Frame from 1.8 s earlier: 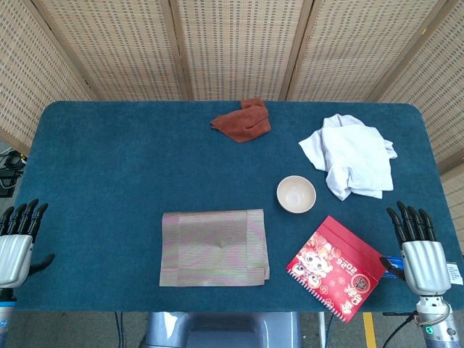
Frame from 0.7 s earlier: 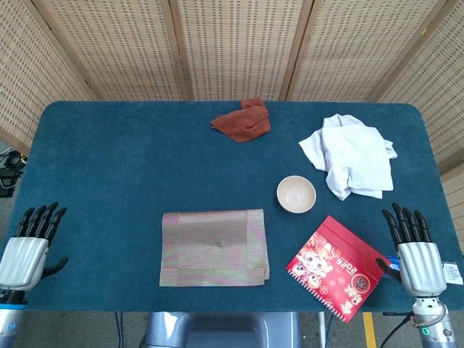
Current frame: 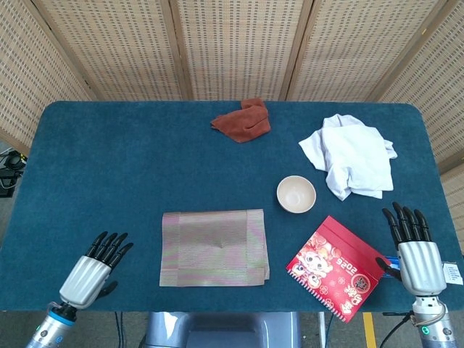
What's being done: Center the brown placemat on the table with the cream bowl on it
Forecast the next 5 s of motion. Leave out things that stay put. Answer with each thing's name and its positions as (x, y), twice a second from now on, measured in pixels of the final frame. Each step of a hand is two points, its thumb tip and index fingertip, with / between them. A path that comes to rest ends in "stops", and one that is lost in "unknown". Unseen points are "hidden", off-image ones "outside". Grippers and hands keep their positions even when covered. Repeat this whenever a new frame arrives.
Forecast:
left robot hand: (117, 283)/(133, 244) (136, 284)/(152, 255) (150, 286)/(165, 262) (159, 286)/(173, 266) (165, 284)/(178, 268) (166, 283)/(178, 268) (165, 282)/(176, 268) (168, 279)/(176, 268) (170, 273)/(175, 264) (172, 254)/(177, 246) (178, 221)/(182, 213)
right robot hand: (376, 258)/(384, 209) (376, 258)/(384, 209) (379, 257)/(387, 207) (381, 256)/(390, 206) (382, 255)/(393, 206) (382, 254)/(394, 205) (382, 254)/(394, 206) (382, 254)/(394, 205) (382, 254)/(394, 206) (383, 254)/(395, 205) (387, 252)/(398, 202)

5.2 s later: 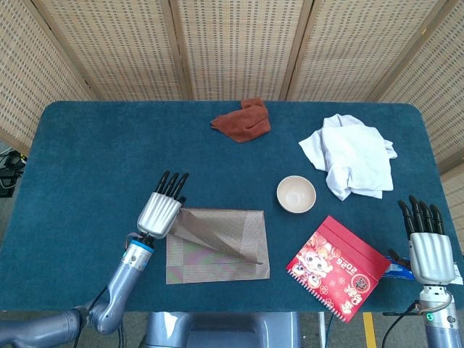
brown placemat: (216, 245) (215, 233) (215, 223) stops
left robot hand: (181, 206)/(185, 198) (177, 177)/(181, 169) (170, 159)/(175, 146) (159, 165)/(166, 140) (146, 188)/(155, 150) (107, 233)/(108, 189) (81, 254)/(76, 209) (77, 252)/(70, 206) stops
right robot hand: (389, 250)/(399, 202) (389, 249)/(398, 201) (388, 249)/(398, 200) (385, 250)/(393, 202) (379, 254)/(384, 205) (367, 260)/(369, 212) (342, 276)/(329, 232) (301, 303)/(282, 272) (278, 296)/(263, 271) (268, 290)/(254, 265) (265, 281)/(255, 261)

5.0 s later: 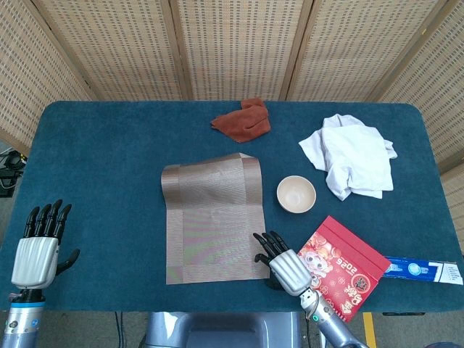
brown placemat: (215, 220) (215, 220) (215, 220) (215, 220) (215, 220) (216, 220) (219, 219) (226, 218) (232, 208) (241, 204) (260, 210)
cream bowl: (297, 194) (297, 194) (297, 194) (297, 194) (297, 194) (297, 194) (297, 194) (297, 194) (299, 193) (304, 190) (310, 183)
right robot hand: (265, 281)/(255, 261) (262, 278)/(254, 261) (260, 277)/(256, 265) (261, 277)/(259, 269) (263, 277)/(264, 274) (265, 276)/(266, 274) (272, 271)/(272, 268) (289, 259)/(289, 256) (304, 233)/(305, 229) (314, 212)/(318, 209) (336, 199)/(341, 199)

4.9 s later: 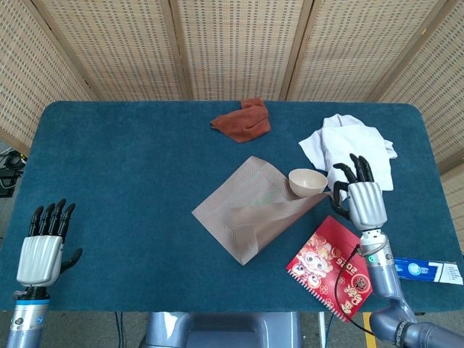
brown placemat: (256, 210) (278, 213) (285, 217) (303, 233) stops
cream bowl: (308, 183) (317, 183) stops
left robot hand: (81, 249)/(75, 204) (81, 249)/(75, 204) (81, 249)/(75, 205) (83, 250)/(78, 205) (97, 246)/(96, 201) (138, 232)/(152, 189) (174, 226)/(198, 188) (197, 228)/(224, 193) (213, 226)/(236, 198) (222, 226)/(243, 201) (227, 227)/(245, 206)
right robot hand: (331, 201)/(336, 200) (355, 191)/(361, 194) (373, 204)/(386, 165) (389, 218)/(410, 178) (387, 225)/(408, 186) (393, 222)/(415, 183) stops

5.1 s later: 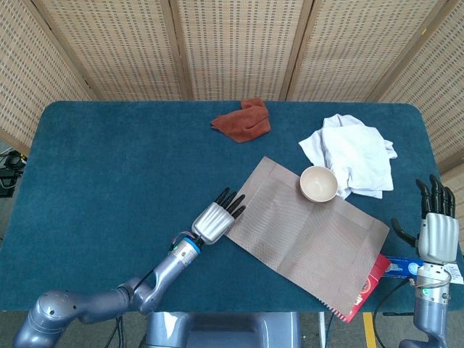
brown placemat: (303, 233) (304, 233) (297, 236) (283, 236) (256, 237) (242, 241) (236, 246) (232, 250) (228, 255) (225, 258) (225, 258)
cream bowl: (319, 184) (319, 184) (307, 184) (291, 186) (264, 187) (245, 189) (233, 193) (226, 197) (219, 202) (215, 205) (215, 205)
left robot hand: (228, 227)/(245, 207) (235, 225)/(244, 214) (230, 224)/(234, 215) (215, 217)/(219, 207) (186, 217)/(191, 207) (172, 232)/(177, 223) (167, 249)/(173, 240) (166, 263)/(172, 254) (164, 277)/(171, 267) (162, 284)/(173, 271) (154, 287)/(178, 254)
right robot hand: (393, 219)/(417, 180) (392, 219)/(417, 180) (392, 219)/(417, 180) (389, 220)/(414, 181) (382, 223)/(404, 182) (379, 225)/(400, 184) (377, 226)/(398, 186) (375, 228)/(395, 187) (374, 229)/(393, 189) (373, 230)/(391, 189) (369, 233)/(385, 191)

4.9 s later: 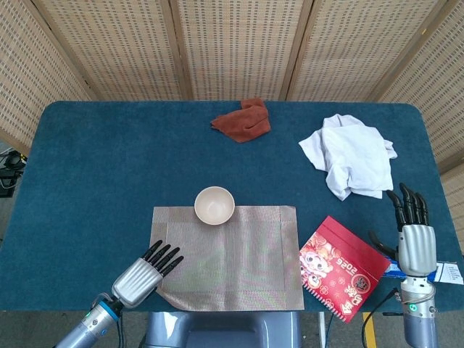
cream bowl: (215, 205) (215, 205) (215, 205) (215, 205) (215, 205) (215, 207) (215, 211) (220, 231) (223, 245) stops
left robot hand: (157, 289)/(183, 257) (145, 281)/(161, 243) (136, 263)/(147, 223) (164, 243)/(179, 214) (188, 230)/(201, 211) (203, 223)/(213, 211) (206, 224)/(214, 214) (210, 244)/(218, 233) (212, 257)/(223, 243) (177, 254)/(195, 217) (120, 260)/(127, 217)
right robot hand: (370, 232)/(387, 191) (363, 236)/(377, 194) (356, 238)/(369, 197) (356, 237)/(369, 197) (359, 237)/(373, 196) (362, 238)/(378, 194) (362, 238)/(378, 194) (358, 237)/(374, 196) (358, 238)/(375, 196) (356, 241)/(370, 200) (349, 247)/(359, 206)

